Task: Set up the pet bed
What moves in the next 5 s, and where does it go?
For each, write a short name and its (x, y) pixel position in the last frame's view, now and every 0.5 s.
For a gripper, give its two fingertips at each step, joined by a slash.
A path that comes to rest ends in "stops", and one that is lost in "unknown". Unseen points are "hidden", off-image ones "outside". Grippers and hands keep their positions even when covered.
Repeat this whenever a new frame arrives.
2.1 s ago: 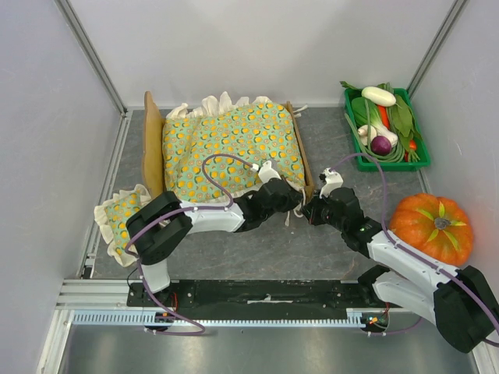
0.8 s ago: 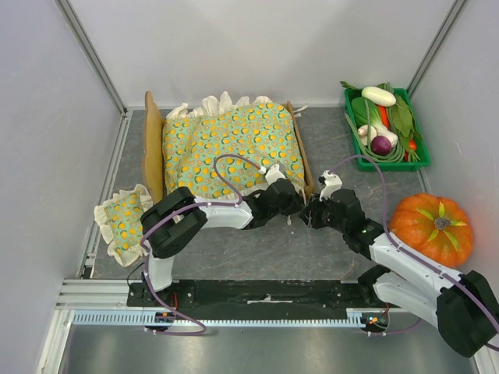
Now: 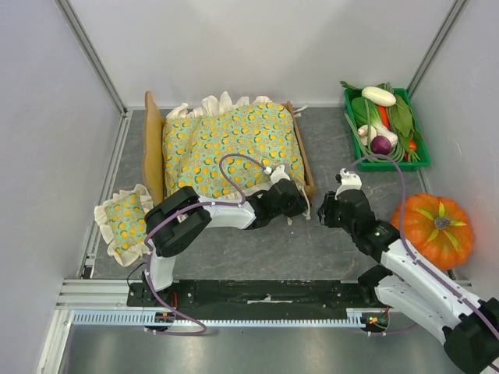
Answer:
robot's left gripper: (311, 205)/(311, 205) (311, 206)/(311, 206) (311, 205)/(311, 205) (312, 205)/(312, 205) (312, 205)/(312, 205) (312, 204)/(312, 204) (311, 204)/(316, 202) (291, 213)/(302, 212) (279, 218)/(292, 219) (285, 216)/(285, 216) (262, 226)/(262, 226)
robot's right gripper: (318, 211)/(326, 211) (305, 216)/(314, 214) (303, 219)/(311, 217) (306, 216)/(307, 216) (307, 216)/(309, 215) (308, 218)/(309, 218) (317, 220)/(317, 220) (321, 219)/(321, 219) (319, 219)/(319, 219) (318, 218)/(318, 218) (329, 200)/(329, 200)

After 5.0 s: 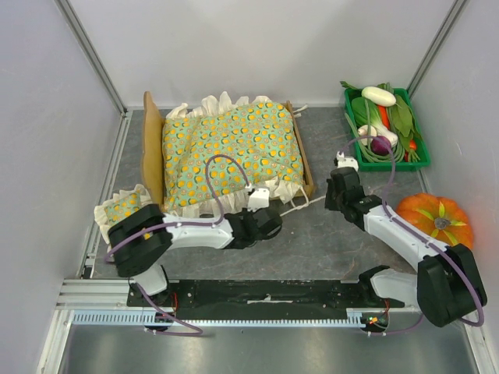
cream tie strings: (301, 203) (301, 196) (300, 191) (297, 194) (291, 200) stops
robot's left gripper: (261, 226)/(261, 226) (239, 232)/(239, 232) (240, 233)/(240, 233) (235, 230)/(255, 233) (184, 171)/(214, 164) (117, 204)/(144, 185) (92, 211)/(107, 186) (120, 233)/(132, 215) (127, 223)/(127, 223) (115, 227)/(127, 214) (123, 223)/(123, 223)
robot's right gripper: (330, 199)/(330, 199) (340, 180)/(340, 180) (340, 165)/(340, 165) (332, 178)/(344, 180) (315, 149)/(329, 151) (314, 163)/(331, 164) (309, 167)/(325, 166) (311, 172)/(328, 168) (314, 174)/(330, 170) stops

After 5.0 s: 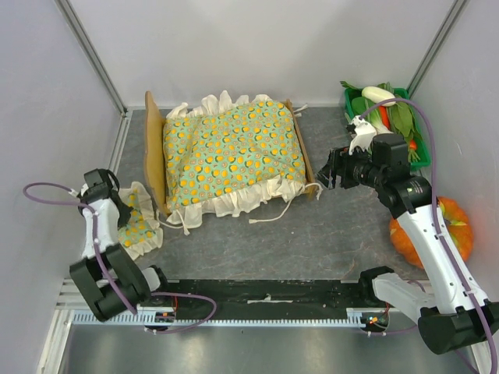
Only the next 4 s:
small ruffled lemon-print pillow: (131, 221) (83, 128) (156, 122) (187, 124) (182, 144) (181, 141) (181, 145) (182, 152) (182, 153)
robot's left gripper: (124, 223)/(124, 223) (87, 136)/(87, 136) (189, 101)/(189, 101) (184, 118)/(184, 118) (179, 147)/(179, 147) (177, 141)/(177, 141) (176, 142)/(176, 142) (173, 154)/(183, 148) (174, 133)/(199, 121)

